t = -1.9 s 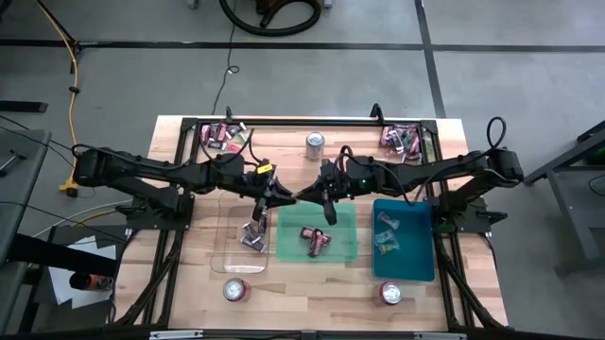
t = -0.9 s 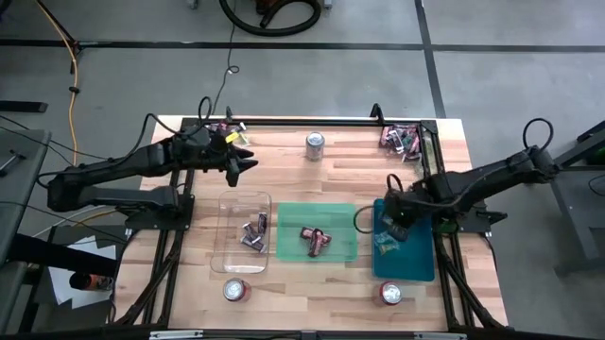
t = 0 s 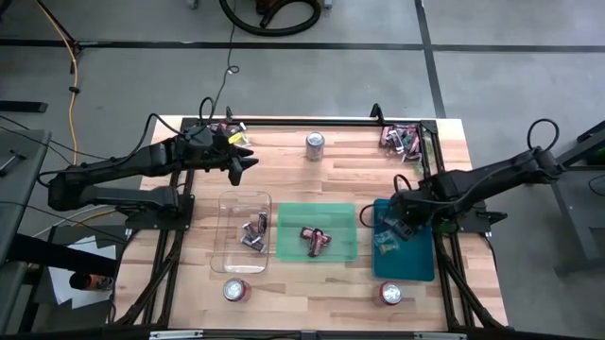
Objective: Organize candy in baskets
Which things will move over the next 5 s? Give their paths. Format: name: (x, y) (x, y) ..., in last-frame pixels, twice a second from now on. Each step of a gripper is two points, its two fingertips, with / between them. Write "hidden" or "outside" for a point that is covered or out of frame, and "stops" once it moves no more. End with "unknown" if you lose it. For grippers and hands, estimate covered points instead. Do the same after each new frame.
green wrapped candy: (419, 168) hidden (419, 168) (419, 168) (419, 168) (419, 169) hidden (352, 150) (370, 177) (392, 210) (410, 237)
robot's left gripper: (253, 154)/(258, 160) (253, 154)/(258, 160) (253, 154)/(258, 160) (250, 148)/(256, 153) (249, 142)/(255, 148) (248, 140)/(254, 146) (250, 137)/(256, 142) (257, 130)/(262, 136) (288, 145)/(291, 157) (268, 134)/(274, 147) (259, 122)/(267, 134)
robot's right gripper: (404, 233)/(412, 227) (365, 171)/(374, 166) (398, 149)/(412, 148) (405, 162)/(416, 157) (410, 165)/(422, 164) (415, 164)/(416, 164) (388, 155)/(388, 155) (358, 146)/(358, 146) (326, 151)/(326, 151) (347, 203)/(347, 203) (403, 229)/(403, 229)

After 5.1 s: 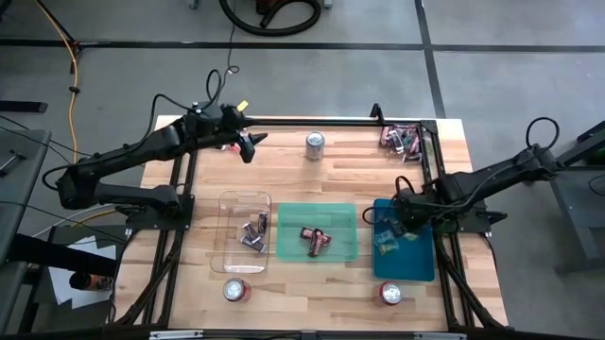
robot's right gripper: (402, 230)/(402, 230) (401, 235)/(408, 232) (368, 176)/(379, 172) (392, 143)/(405, 142) (391, 150)/(404, 150) (389, 155)/(401, 158) (386, 149)/(397, 154) (390, 150)/(400, 157) (389, 157)/(396, 160) (378, 169)/(379, 169) (368, 169)/(368, 169)

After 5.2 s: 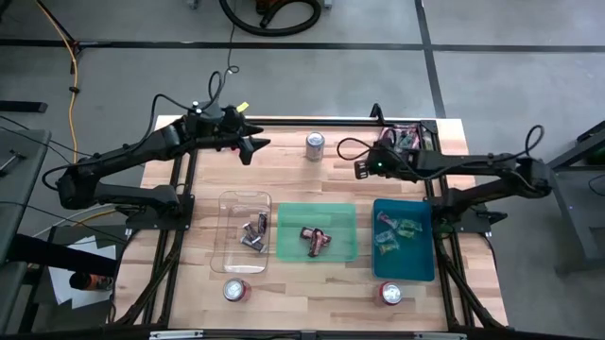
red wrapped candy: hidden hidden hidden (377, 230) hidden hidden (415, 252) stops
robot's left gripper: (263, 131)/(269, 141) (266, 129)/(271, 138) (265, 124)/(272, 131) (268, 136)/(272, 145) (266, 139)/(271, 148) (266, 139)/(271, 148) (266, 139)/(271, 148) (254, 129)/(263, 134) (234, 146)/(245, 152) (233, 144)/(241, 152) (237, 151)/(238, 151)
robot's right gripper: (366, 162)/(366, 162) (355, 168)/(355, 168) (349, 198)/(349, 198) (378, 235)/(378, 235) (406, 249)/(406, 249) (404, 249)/(409, 245) (386, 235)/(397, 230) (374, 196)/(385, 193) (374, 190)/(385, 187) stops

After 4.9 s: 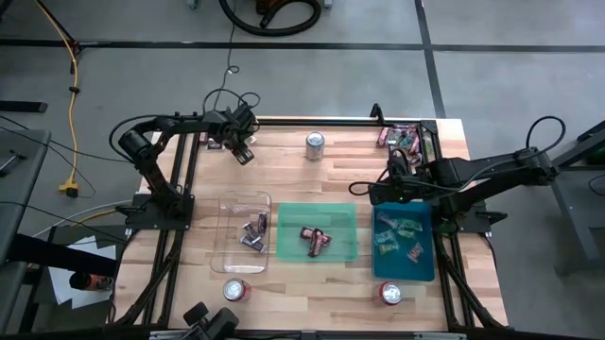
pink wrapped candy: hidden hidden hidden (241, 163) (243, 166) hidden (285, 173) (293, 179) (300, 186) (301, 184) hidden
robot's left gripper: (236, 147)/(238, 151) (243, 152)/(243, 152) (247, 153)/(248, 154) (235, 159)/(246, 163) (238, 164)/(250, 166) (266, 163)/(266, 164) (295, 177)/(295, 177) (304, 188)/(304, 188) (308, 189)/(308, 189) (303, 178)/(303, 183) (289, 154)/(291, 169)
robot's right gripper: (373, 189)/(385, 187) (369, 189)/(380, 185) (340, 194)/(348, 187) (343, 201)/(351, 194) (343, 199)/(351, 192) (340, 188)/(348, 181) (316, 183)/(323, 178) (307, 187)/(314, 185) (308, 187)/(313, 185) (314, 183)/(315, 183) (351, 170)/(351, 170)

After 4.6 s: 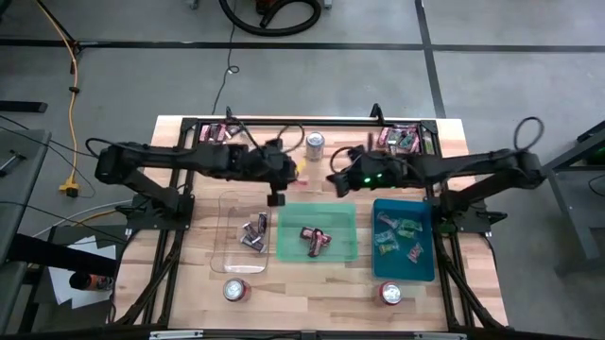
pink wrapped candy: (301, 181) hidden (267, 179) (267, 179) hidden (284, 162) (284, 162) (285, 162) (283, 164) hidden (297, 174)
robot's left gripper: (295, 170)/(296, 179) (287, 154)/(289, 169) (278, 166)/(282, 176) (272, 170)/(274, 179) (273, 152)/(274, 152) (275, 146)/(277, 148) (273, 155)/(285, 158) (276, 162)/(288, 164) (278, 166)/(290, 168) (281, 163)/(282, 163) (292, 179)/(292, 179)
robot's right gripper: (327, 177)/(327, 177) (351, 171)/(351, 171) (347, 177)/(347, 177) (348, 178)/(348, 178) (348, 178)/(348, 178) (348, 178)/(348, 178) (348, 178)/(348, 178) (348, 178)/(348, 178) (348, 178)/(348, 178) (348, 179)/(348, 179) (333, 174)/(334, 174)

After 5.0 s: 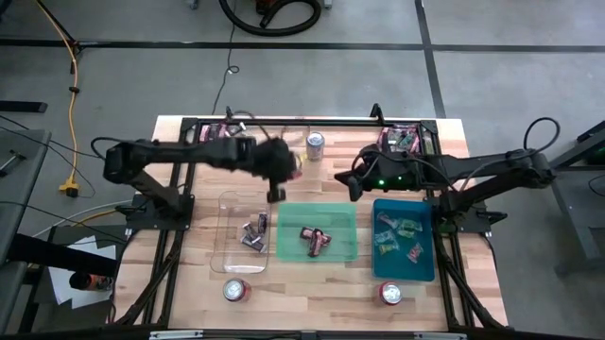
pink wrapped candy: (297, 174) hidden hidden hidden (322, 190) hidden hidden hidden (389, 267) stops
robot's left gripper: (291, 177)/(291, 177) (304, 190)/(304, 190) (307, 195)/(307, 195) (309, 193)/(309, 193) (296, 175)/(296, 186) (278, 158)/(283, 171) (277, 163)/(283, 175) (278, 163)/(284, 174) (276, 163)/(282, 175) (274, 158)/(280, 170) (246, 127)/(256, 136)
robot's right gripper: (335, 175)/(335, 175) (313, 186)/(320, 183) (308, 191)/(315, 188) (312, 194)/(314, 193) (337, 184)/(337, 184) (398, 215)/(398, 215) (395, 260)/(395, 260) (392, 261)/(393, 260) (393, 260)/(402, 255) (381, 232)/(391, 227) (373, 222)/(383, 219)

